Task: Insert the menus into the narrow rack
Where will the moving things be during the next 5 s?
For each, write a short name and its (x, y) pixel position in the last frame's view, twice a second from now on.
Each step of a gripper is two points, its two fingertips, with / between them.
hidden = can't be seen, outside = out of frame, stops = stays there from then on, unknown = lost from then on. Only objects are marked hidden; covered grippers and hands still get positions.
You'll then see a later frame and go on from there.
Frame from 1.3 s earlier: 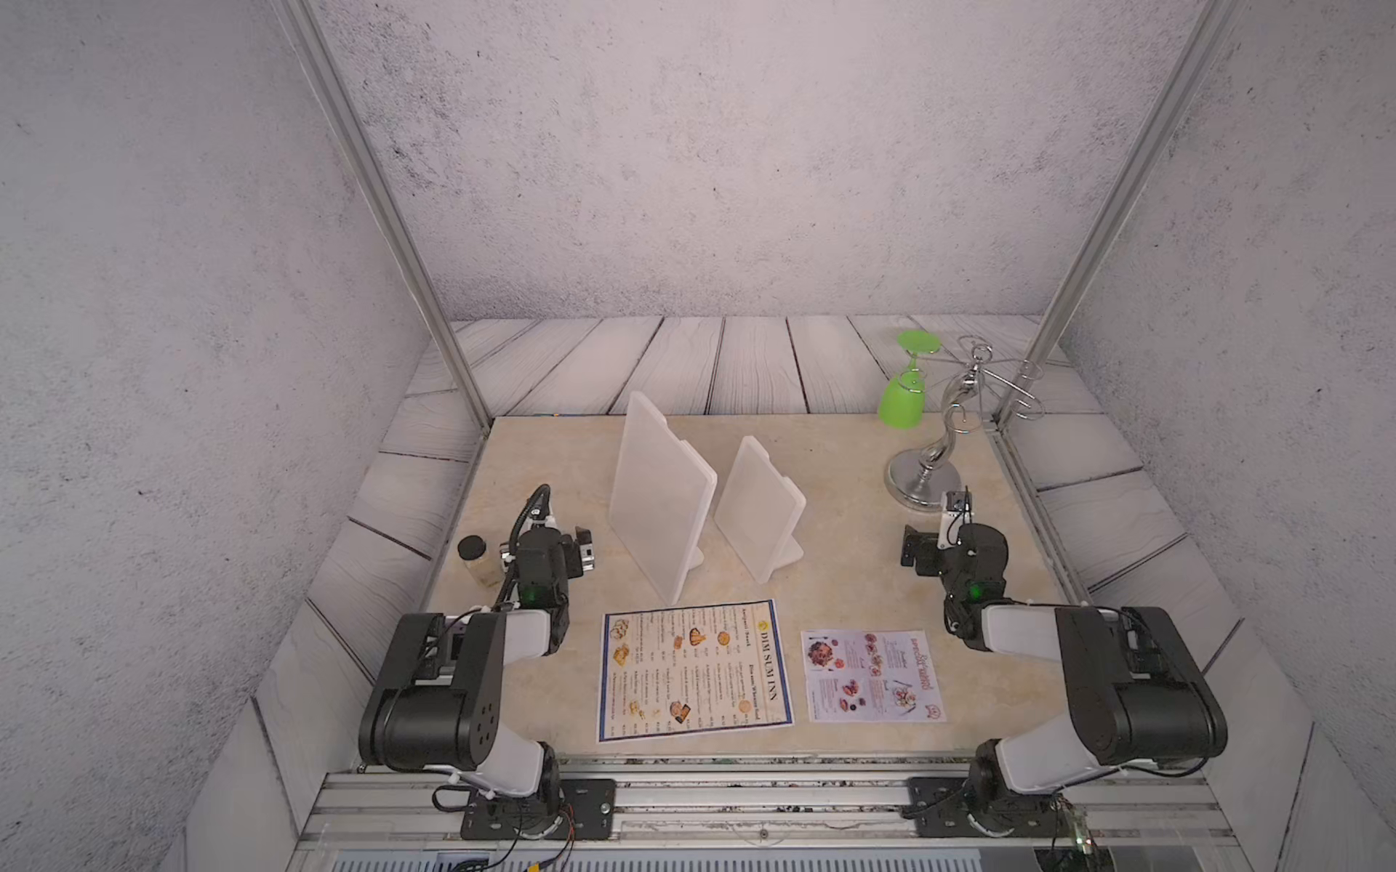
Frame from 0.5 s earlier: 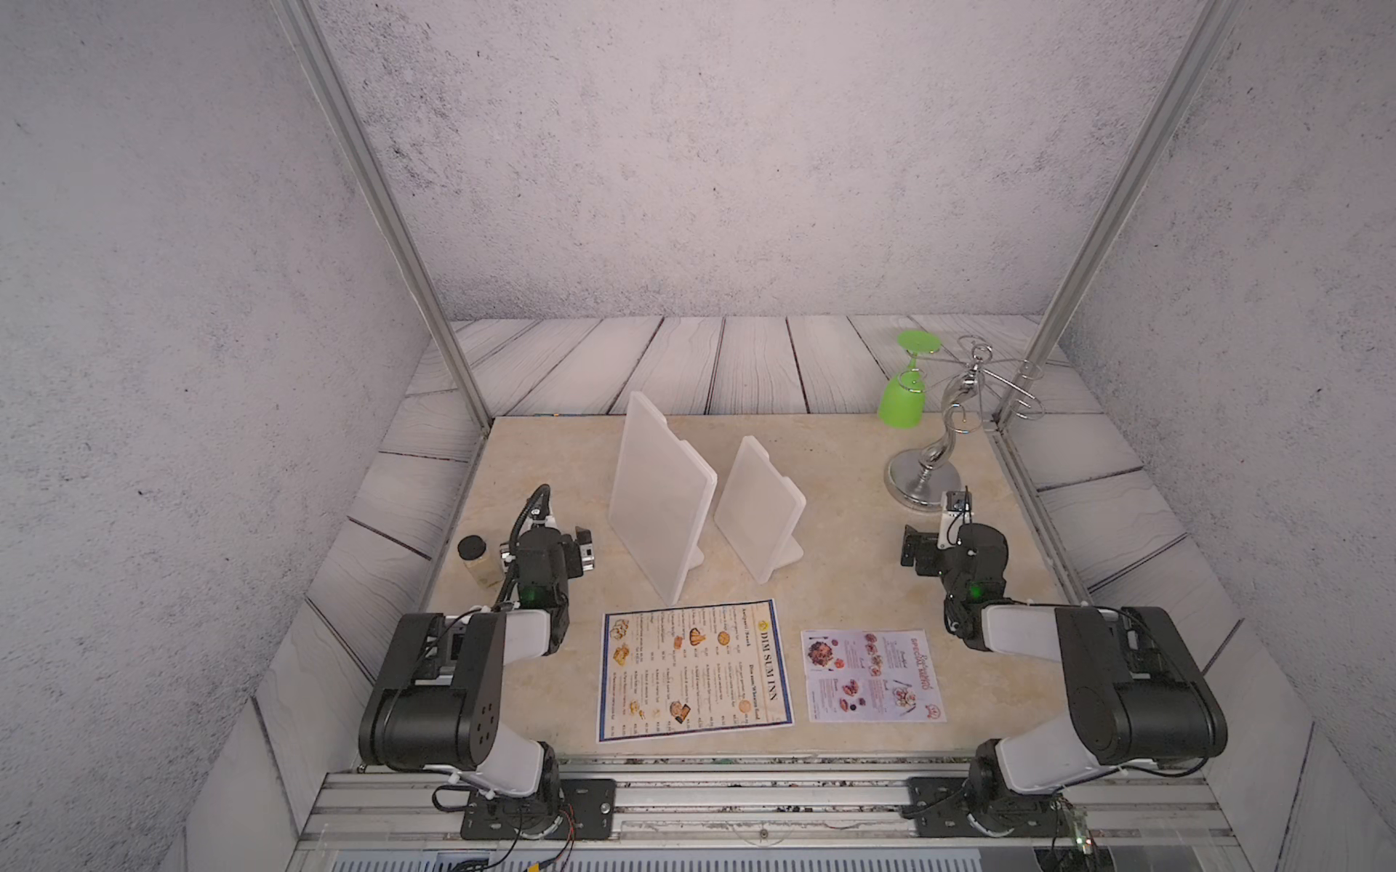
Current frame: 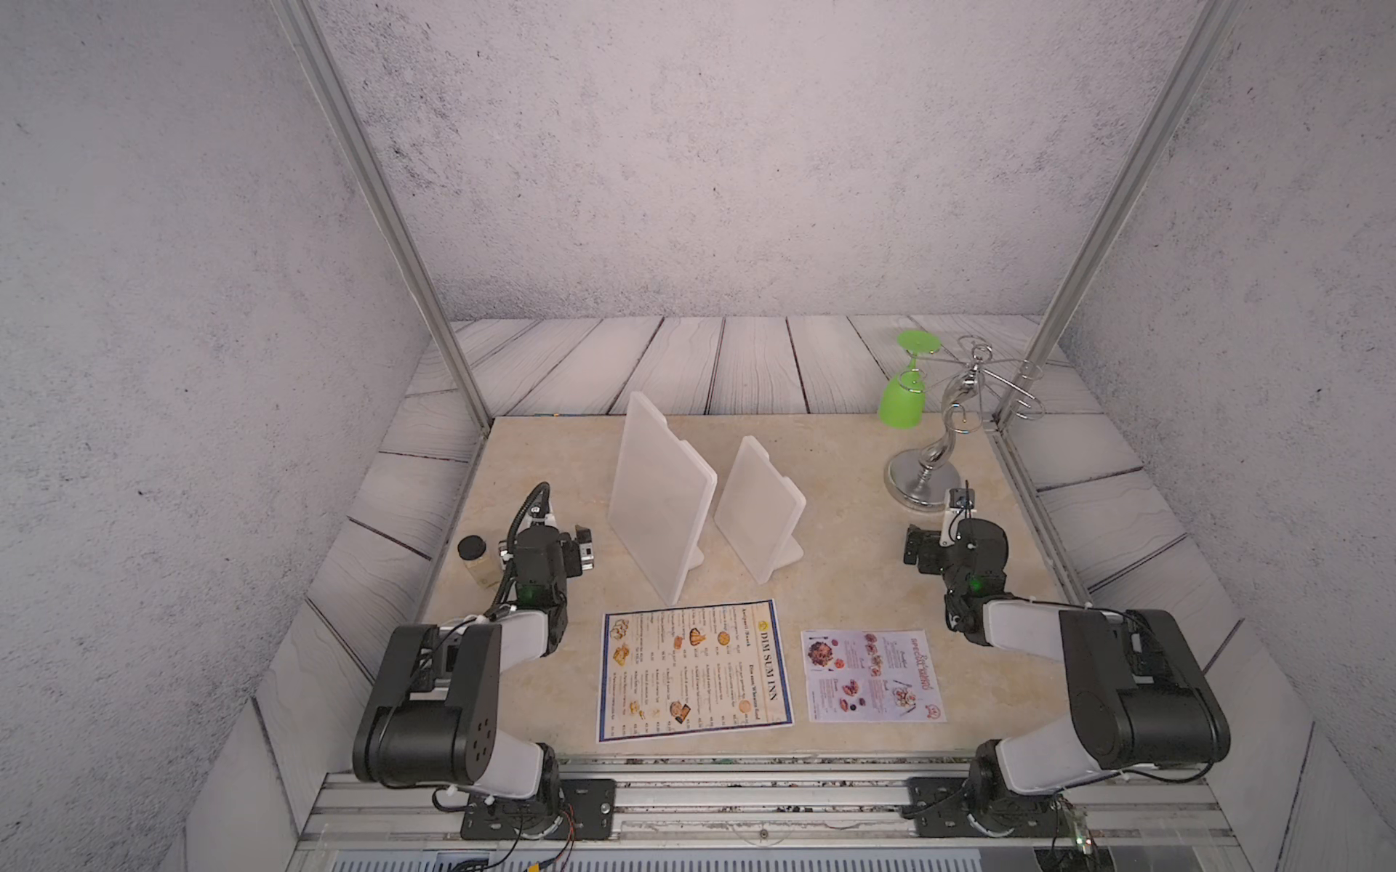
robot's left gripper: (519, 536)/(575, 528) (461, 476)/(525, 447) (509, 482)/(570, 463) (584, 593)/(631, 583) (634, 636)/(678, 634) (659, 653)/(700, 654) (664, 668)/(703, 668) stops
robot's right gripper: (914, 528)/(969, 532) (947, 460)/(1008, 473) (920, 481)/(971, 497) (877, 574)/(916, 592) (823, 625)/(857, 636) (792, 643)/(823, 650) (768, 656)/(796, 660) (763, 654)/(790, 658) stops

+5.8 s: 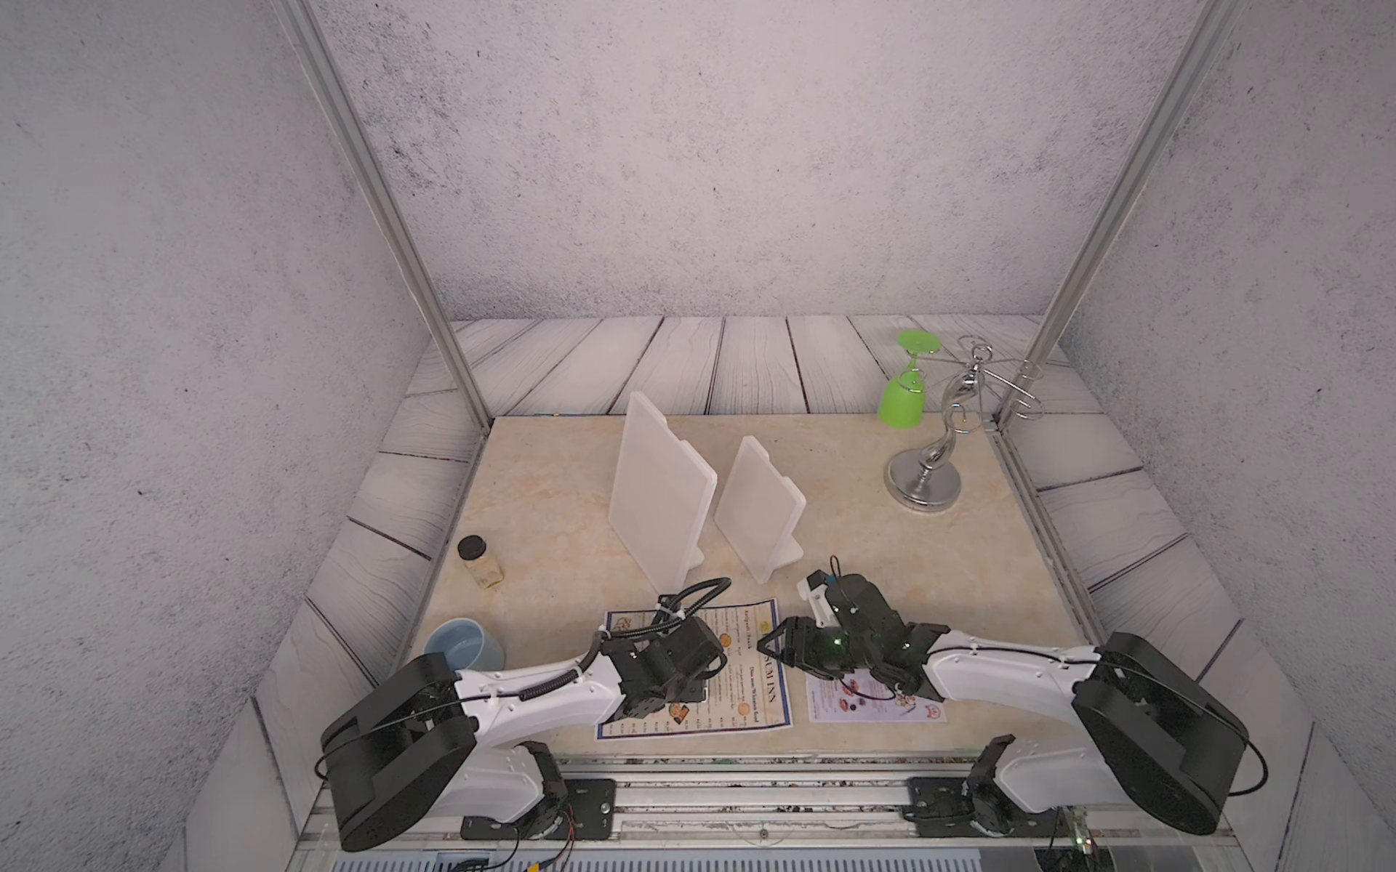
blue-bordered dim sum menu: (691, 669) (692, 668) (693, 667) (697, 666) (701, 665) (727, 647) (763, 610) (800, 569) (790, 569) (766, 575) (752, 571)
robot's left gripper: (664, 674)/(703, 674) (665, 674)/(703, 674) (665, 674)/(704, 674) (670, 672)/(708, 671) (670, 674)/(708, 674) (667, 635)/(707, 638) (673, 527)/(722, 545) (669, 476)/(713, 514) (716, 509)/(742, 556) (731, 538)/(746, 576) (739, 560)/(741, 566)
robot's right gripper: (759, 647)/(782, 657) (756, 644)/(778, 655) (754, 649)/(776, 659) (751, 650)/(767, 657) (760, 654)/(763, 656) (777, 633)/(778, 633) (807, 555)/(807, 555) (820, 559)/(820, 558) (811, 559)/(812, 558) (800, 555)/(800, 554) (793, 550)/(793, 549)

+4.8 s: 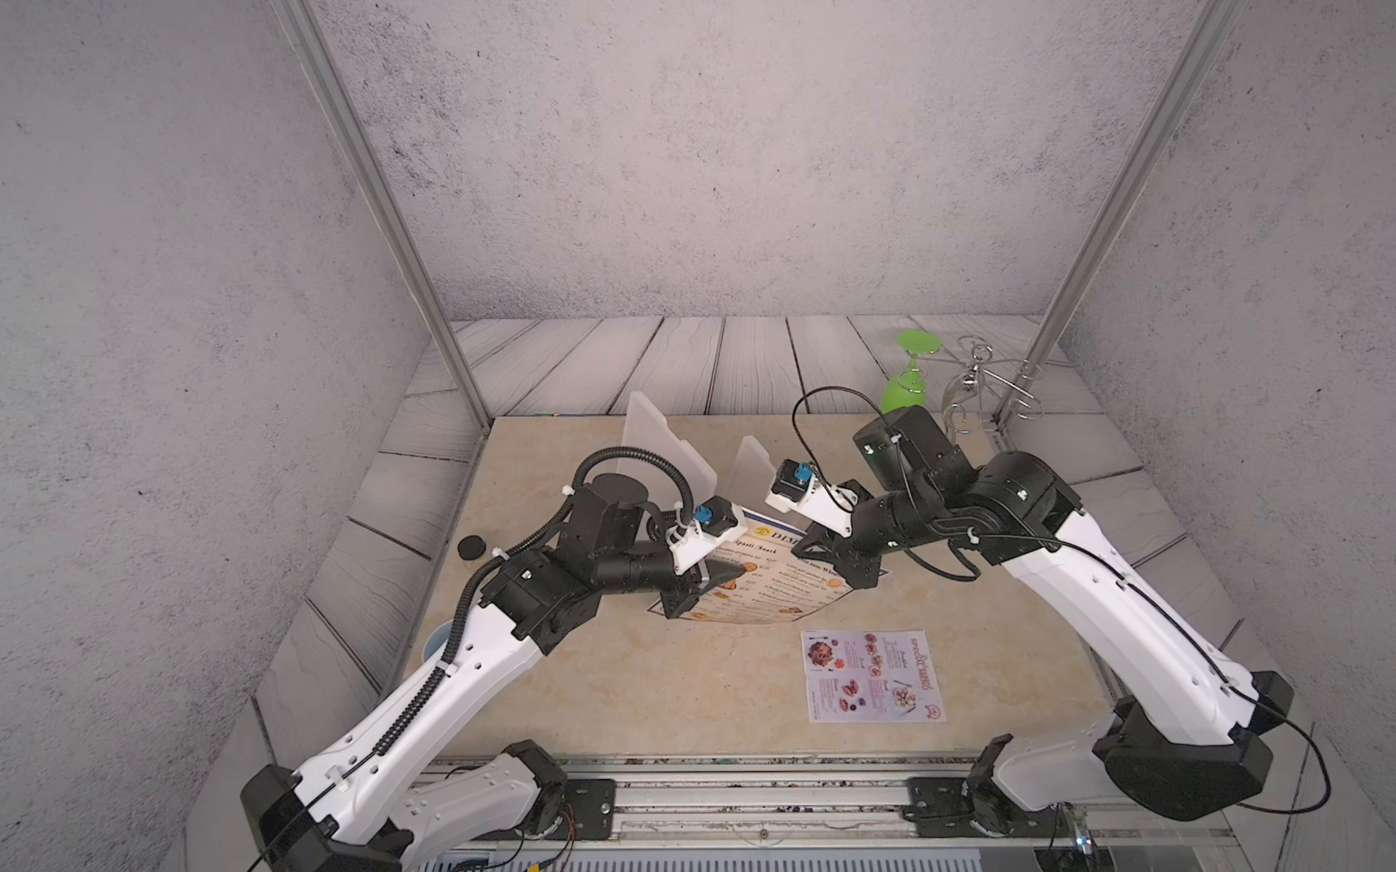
blue-bordered dim sum menu: (755, 571) (748, 571) (743, 538) (742, 499) (733, 482) (743, 483) (746, 480) (750, 469) (752, 476) stops
robot's left gripper: (738, 555)/(743, 571) (739, 561)/(739, 563) (735, 546)/(736, 547) (731, 481)/(732, 483) (706, 475)/(707, 477) (711, 478)/(712, 480) (710, 474)/(711, 476) (709, 462)/(710, 464) (709, 464)/(710, 465) (708, 463)/(709, 465) (701, 451)/(715, 472)
robot's right gripper: (795, 554)/(795, 553) (792, 548)/(792, 547) (797, 525)/(815, 495) (835, 492)/(872, 454) (829, 480)/(864, 446) (797, 496)/(814, 459) (793, 504)/(797, 467) (792, 505)/(792, 480) (792, 503)/(791, 490) stops

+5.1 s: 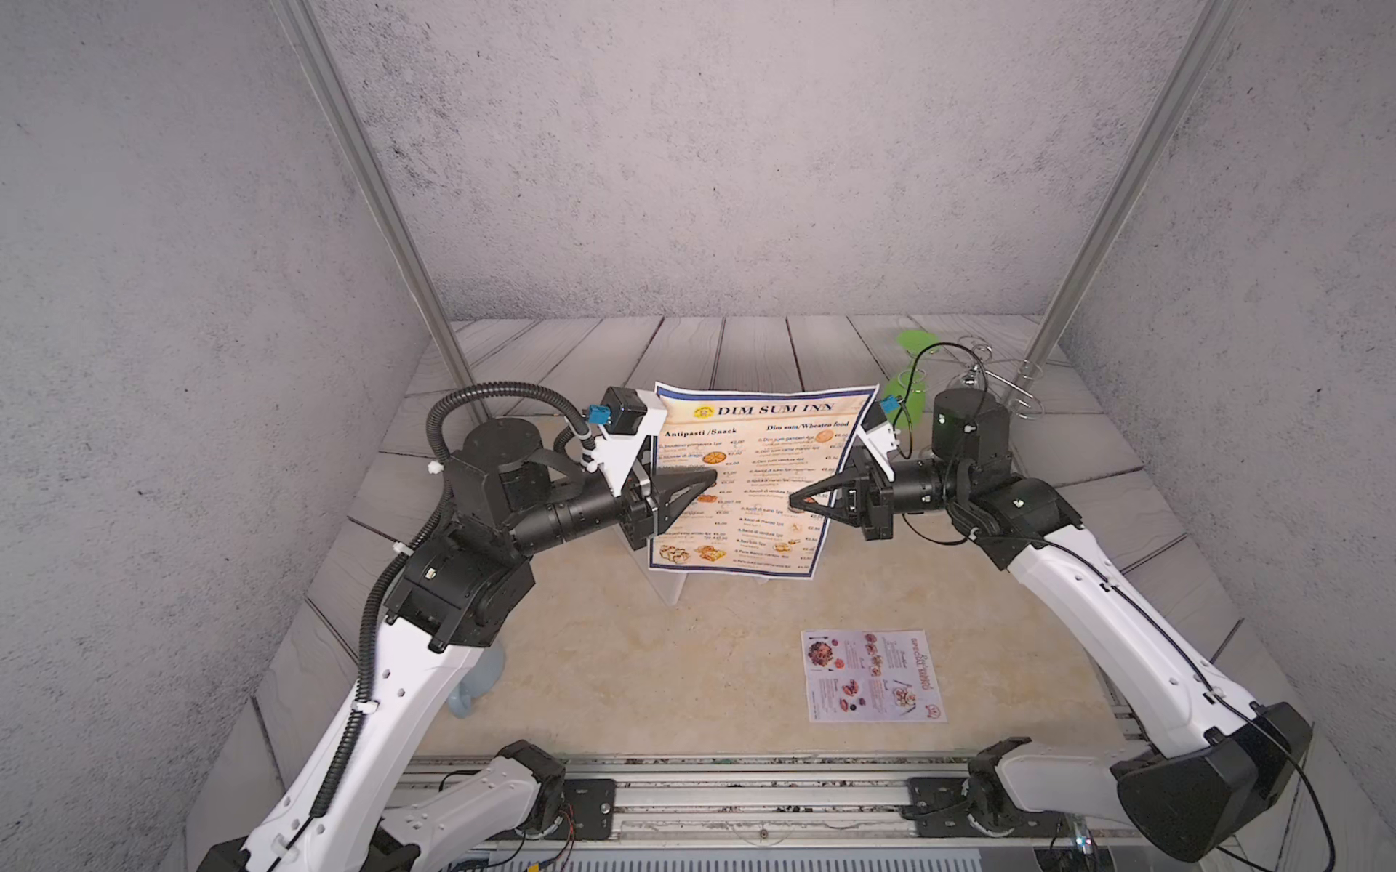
blue-bordered dim sum menu: (750, 482) (755, 438) (770, 388) (774, 334) (749, 308) (721, 292) (697, 293) (686, 301) (680, 303) stops
robot's left gripper: (695, 447)/(714, 474) (610, 437)/(662, 469) (580, 475)/(633, 486) (579, 492)/(629, 501) (578, 502)/(628, 511) (574, 515)/(624, 524) (569, 523)/(619, 532) (566, 529)/(616, 539) stops
robot's right gripper: (791, 500)/(791, 499) (790, 477)/(790, 476) (798, 437)/(798, 436) (794, 389)/(794, 389) (766, 358)/(767, 358) (735, 339)/(736, 339) (708, 343)/(709, 342) (698, 344)/(698, 344) (689, 351)/(690, 350) stops

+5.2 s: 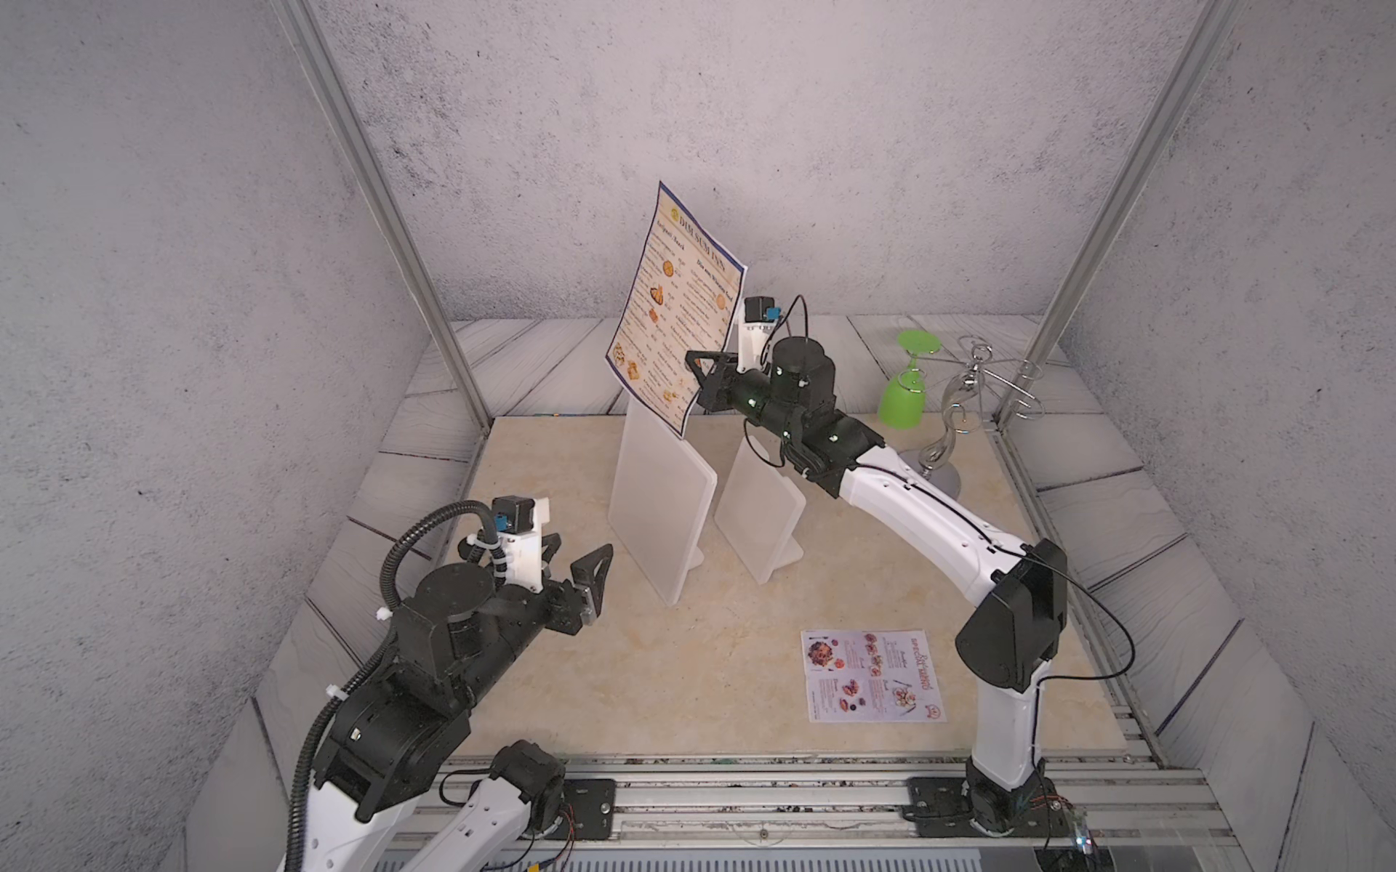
blue-bordered dim sum menu: (676, 310) (670, 327) (678, 313) (685, 305) (687, 305) (686, 307) (685, 310) (694, 305) stops

